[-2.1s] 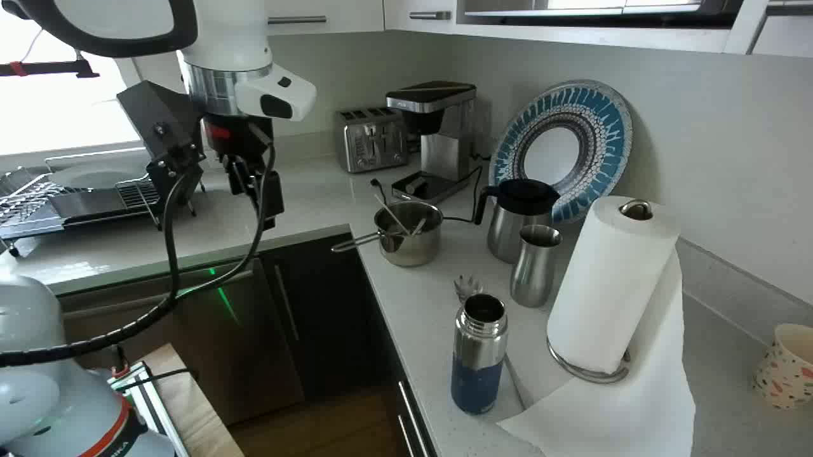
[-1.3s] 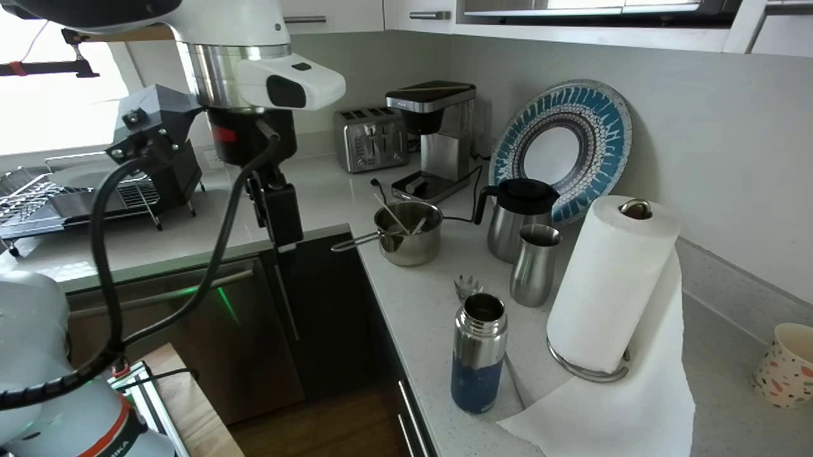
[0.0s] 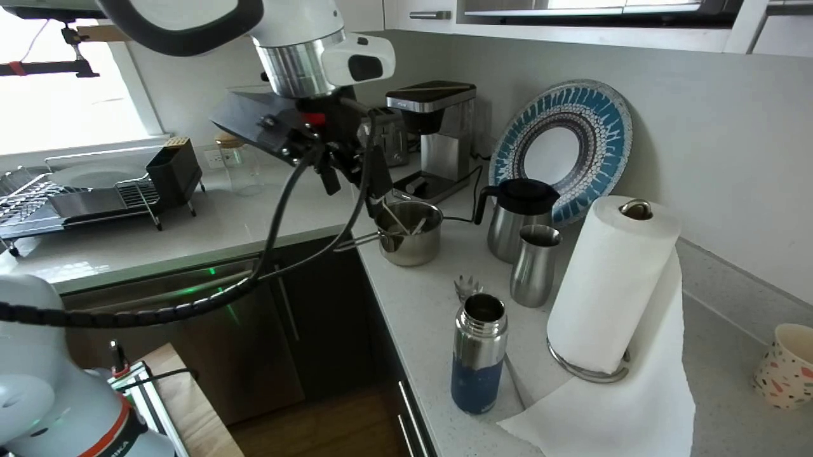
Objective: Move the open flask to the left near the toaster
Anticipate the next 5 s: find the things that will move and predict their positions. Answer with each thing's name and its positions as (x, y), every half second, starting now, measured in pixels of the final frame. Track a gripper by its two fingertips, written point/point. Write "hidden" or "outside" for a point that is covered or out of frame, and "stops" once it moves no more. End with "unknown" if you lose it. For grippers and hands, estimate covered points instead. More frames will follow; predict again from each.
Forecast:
blue and steel open flask: (479, 354) (479, 354) (479, 354) (479, 354) (479, 354) (479, 354) (479, 354) (479, 354) (479, 354) (474, 340) (462, 308)
gripper: (378, 216)/(338, 196) (417, 251)/(375, 219) (426, 252)/(381, 221) (472, 278)/(414, 250) (473, 272)/(419, 249) (471, 280)/(418, 255) (473, 303)/(423, 274) (475, 310)/(426, 280) (477, 317)/(434, 289) (470, 311)/(455, 302) (473, 299)/(469, 297)

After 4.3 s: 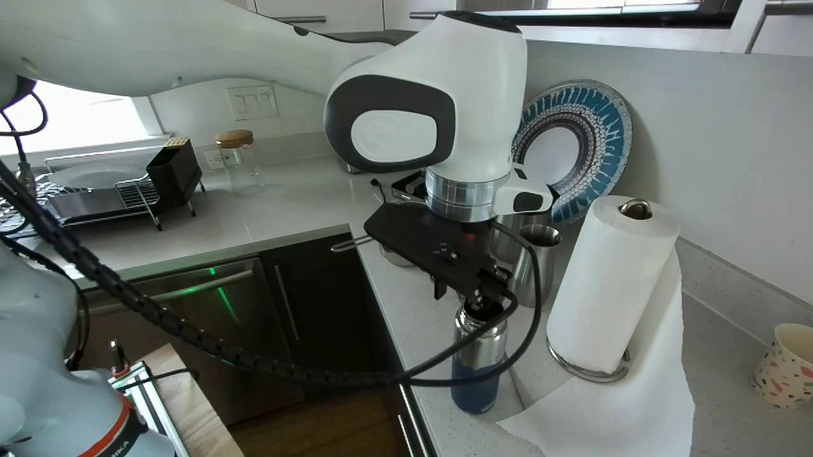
blue and steel open flask: (479, 354) (467, 323) (456, 292) (451, 284) (436, 243) (386, 148) (330, 118) (316, 123) (306, 142) (303, 157) (311, 157)
gripper: (469, 317)/(441, 299) (473, 306)/(468, 304) (453, 258)/(449, 257) (437, 246)/(433, 244) (425, 209)/(421, 208) (361, 105)/(358, 106) (311, 87)/(308, 88) (301, 105)/(299, 106) (297, 114)/(294, 114) (292, 134)/(290, 135) (298, 137)/(296, 137)

